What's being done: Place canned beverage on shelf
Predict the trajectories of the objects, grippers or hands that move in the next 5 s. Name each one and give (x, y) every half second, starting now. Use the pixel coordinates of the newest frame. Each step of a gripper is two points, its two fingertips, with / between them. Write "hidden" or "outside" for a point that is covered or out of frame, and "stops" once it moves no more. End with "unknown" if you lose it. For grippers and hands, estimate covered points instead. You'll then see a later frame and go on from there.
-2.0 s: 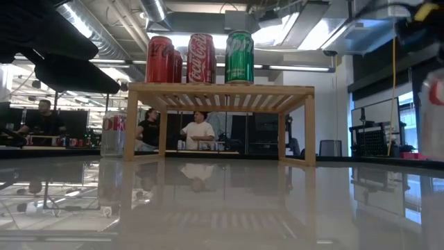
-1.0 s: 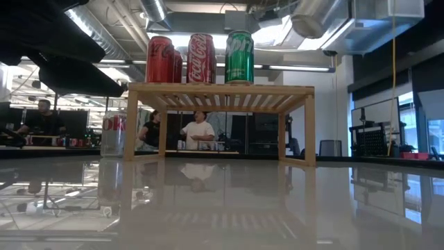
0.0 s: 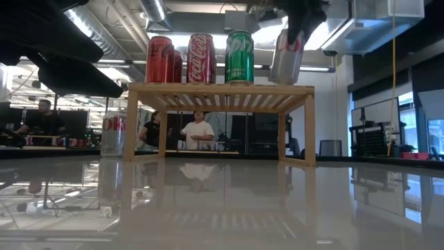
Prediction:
silver Diet Coke can: (287, 57) (281, 63) stops
silver Diet Coke can: (114, 134) (114, 134) (114, 134) (114, 134) (114, 134) (114, 134) (114, 134) (114, 134) (114, 134) (111, 132) (105, 124)
robot's left gripper: (123, 94)/(105, 60) (123, 94)/(105, 60) (123, 94)/(105, 60) (128, 59)/(109, 15) (119, 42)/(126, 27) (83, 66)/(100, 73) (92, 76)/(110, 83) (96, 101)/(114, 105) (106, 105)/(125, 106) (108, 123)/(127, 122) (107, 126)/(122, 126)
robot's right gripper: (290, 44)/(298, 48) (281, 53)/(288, 56) (276, 49)/(285, 53) (283, 13)/(290, 22) outside/(312, 6) outside/(317, 22) (332, 24)/(321, 42) (335, 21)/(321, 42) (333, 22)/(320, 42) (331, 23)/(320, 42) (329, 23)/(319, 42)

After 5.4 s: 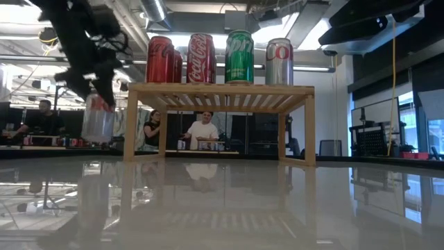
silver Diet Coke can: (99, 118) (92, 90) (110, 63) (174, 88) (239, 106) (253, 109) (254, 109) (255, 108) (254, 109) (252, 110) (250, 111)
robot's left gripper: (95, 107)/(110, 105) (95, 87)/(101, 74) (116, 54)/(108, 22) (174, 83)/(173, 56) (227, 103)/(237, 81) (240, 103)/(252, 80) (234, 114)/(242, 93) (236, 105)/(243, 81) (243, 102)/(252, 66) (244, 92)/(252, 46) (179, 101)/(167, 77)
robot's right gripper: (329, 23)/(319, 42) (334, 19)/(320, 41) (339, 9)/(320, 38) (318, 33)/(303, 52) (313, 34)/(296, 51) (314, 32)/(297, 50) (314, 31)/(297, 50) (320, 31)/(298, 53) (321, 29)/(298, 52) (321, 30)/(299, 53) (307, 27)/(306, 34)

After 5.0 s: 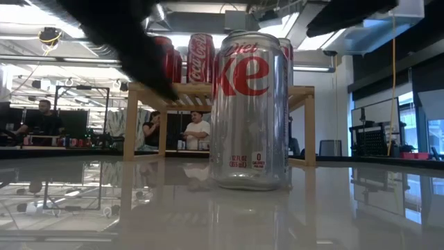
robot's left gripper: (179, 101)/(167, 77) (144, 140)/(127, 132) (147, 137)/(133, 130) (148, 136)/(134, 129) (148, 136)/(134, 129) (164, 123)/(161, 112) (161, 131)/(158, 117) (166, 162)/(166, 166) (211, 137)/(209, 126) (215, 122)/(200, 85) (199, 133)/(191, 109)
robot's right gripper: (307, 27)/(306, 34) (286, 59)/(287, 57) (284, 71)/(284, 70) (281, 74)/(281, 74) (279, 74)/(280, 74) (312, 60)/(312, 61) (363, 52)/(353, 61) (338, 125)/(314, 131) (282, 92)/(274, 107) (294, 105)/(287, 108) (322, 87)/(300, 104)

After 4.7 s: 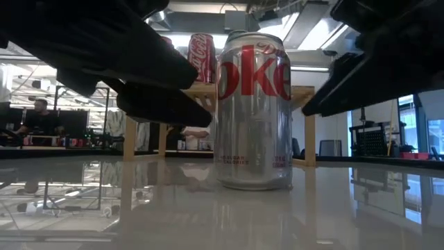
silver Diet Coke can: (253, 111) (253, 111) (266, 111) (264, 112) (264, 112) (268, 104) (288, 44) (287, 22) (281, 49) (279, 60) (280, 59)
robot's left gripper: (211, 122)/(195, 83) (209, 131)/(215, 117) (223, 155)/(210, 128) (195, 171)/(182, 147) (195, 170)/(183, 150) (192, 171)/(177, 150) (191, 167)/(175, 137) (194, 163)/(182, 131) stops
robot's right gripper: (314, 112)/(301, 112) (297, 113)/(284, 122) (318, 129)/(305, 126) (302, 13)/(284, 50) (244, 30)/(240, 66) (250, 60)/(245, 81) outside/(273, 19) outside (270, 30)/(277, 35) (266, 41)/(273, 46) (265, 42)/(276, 47)

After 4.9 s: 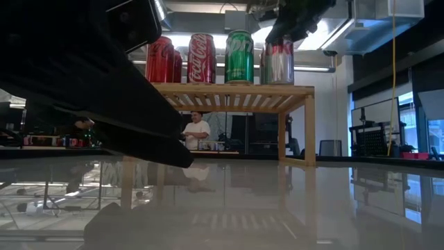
robot's left gripper: (194, 163)/(181, 131) (194, 163)/(181, 131) (211, 100)/(208, 52) outside (133, 21)/(132, 19) (126, 67)/(126, 67) (114, 62)/(114, 62) (109, 64)/(109, 64) (108, 71)/(108, 71) (105, 72)/(105, 72) (102, 49)/(102, 49)
robot's right gripper: (265, 42)/(275, 47) (269, 32)/(280, 39) outside/(301, 19) (311, 3)/(309, 10) (315, 28)/(315, 28) (323, 70)/(323, 70) (349, 62)/(349, 62) (365, 58)/(365, 58) stops

